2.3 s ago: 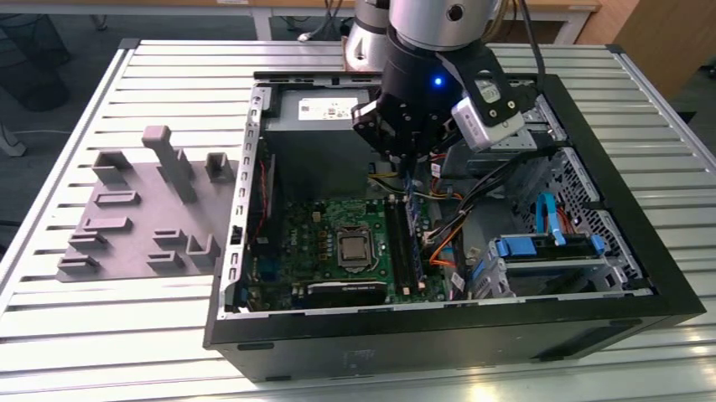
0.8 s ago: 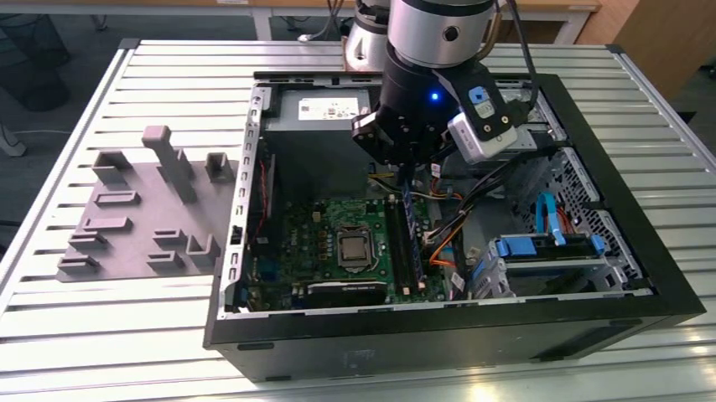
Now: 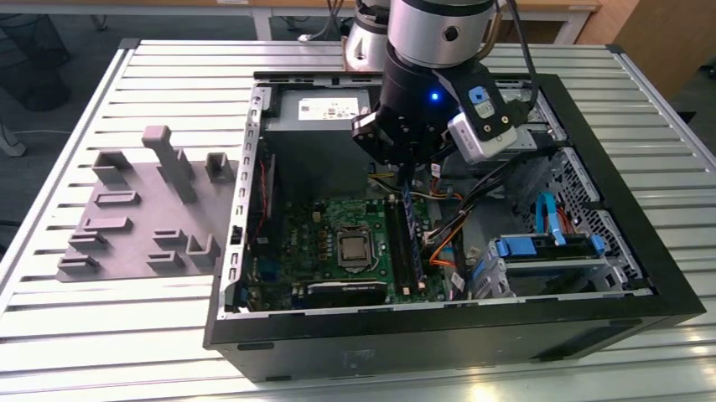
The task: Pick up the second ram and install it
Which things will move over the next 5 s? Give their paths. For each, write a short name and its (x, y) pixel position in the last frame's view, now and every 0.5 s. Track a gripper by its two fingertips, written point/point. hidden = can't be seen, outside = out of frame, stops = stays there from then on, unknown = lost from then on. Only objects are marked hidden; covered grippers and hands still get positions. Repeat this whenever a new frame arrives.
blue RAM stick: (409, 213) (408, 216) (408, 220) (408, 225) (408, 229) (407, 233) (407, 236) (406, 239) (405, 242) stops
gripper: (402, 181)/(399, 182) (401, 182)/(397, 183) (400, 187)/(397, 188) (401, 195)/(398, 195) (402, 201)/(399, 201) (401, 205)/(398, 205) (400, 209)/(397, 209) (399, 213)/(396, 213) (399, 216)/(396, 216) stops

